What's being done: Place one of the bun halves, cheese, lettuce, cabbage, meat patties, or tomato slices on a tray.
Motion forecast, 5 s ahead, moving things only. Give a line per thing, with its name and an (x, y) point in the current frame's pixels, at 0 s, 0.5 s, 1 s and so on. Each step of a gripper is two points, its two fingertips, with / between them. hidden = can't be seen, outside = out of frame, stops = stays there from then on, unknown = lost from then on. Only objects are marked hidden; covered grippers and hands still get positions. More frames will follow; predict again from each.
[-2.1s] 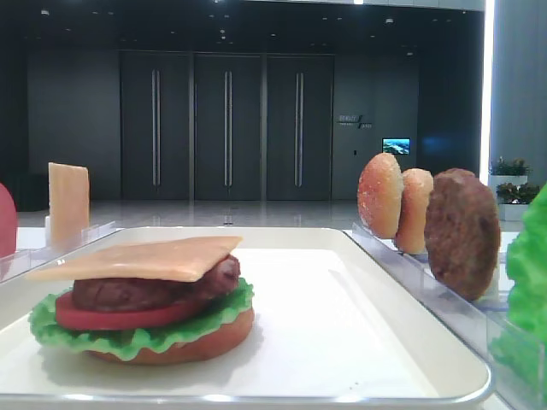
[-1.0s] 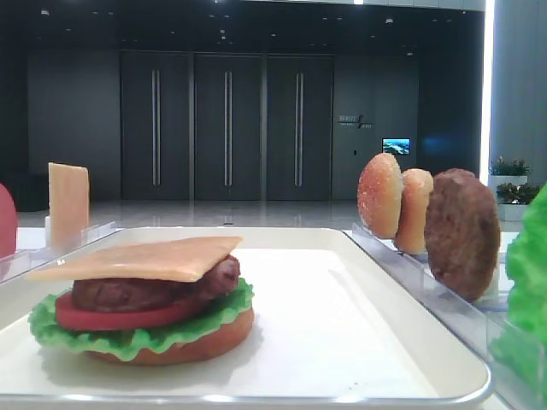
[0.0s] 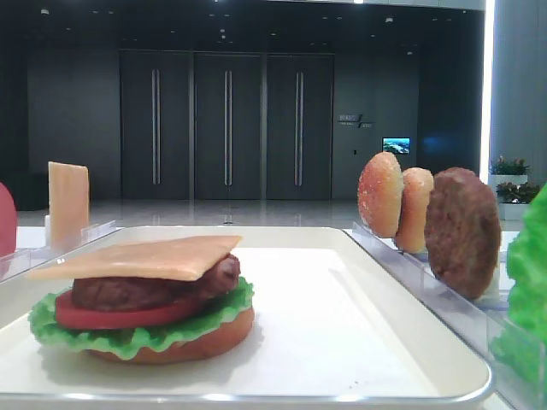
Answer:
sesame top bun half: (380, 195) (380, 195) (380, 195) (380, 195) (380, 195) (380, 195) (380, 195) (379, 194) (380, 184) (399, 92) (421, 48)
black two-finger gripper: outside (460, 31)/(514, 36) (396, 40)/(451, 47) (352, 88)/(411, 98) (350, 126)/(410, 134) (347, 145)/(406, 152) (343, 164)/(402, 170) (357, 171)/(395, 173) (363, 161)/(394, 159) (383, 66)/(417, 59) (403, 15)/(440, 5)

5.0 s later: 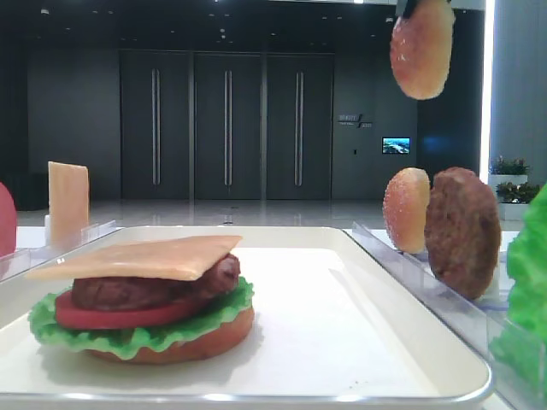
sesame top bun half: (421, 48) hidden hidden hidden hidden (131, 124) (123, 137) (120, 196) (117, 196) (118, 198) (127, 215)
black two-finger gripper: (403, 15)/(440, 5) outside outside outside outside (157, 52)/(194, 104) (148, 67)/(184, 116) (144, 126)/(182, 169) (141, 122)/(178, 176) (130, 84)/(187, 175) (171, 112)/(224, 185)

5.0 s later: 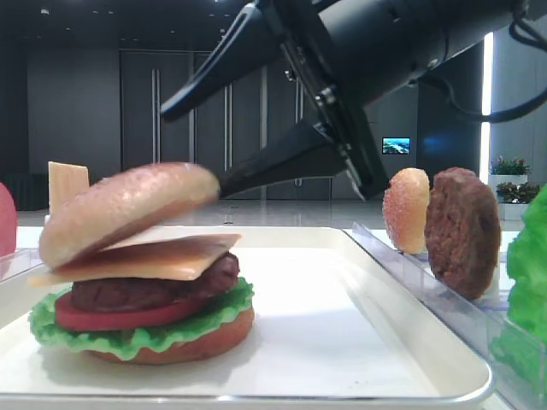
sesame top bun half: (127, 214) (136, 232) stops
black two-finger gripper: (162, 114)/(215, 190) (271, 93)/(325, 137) outside outside outside outside outside outside outside outside outside

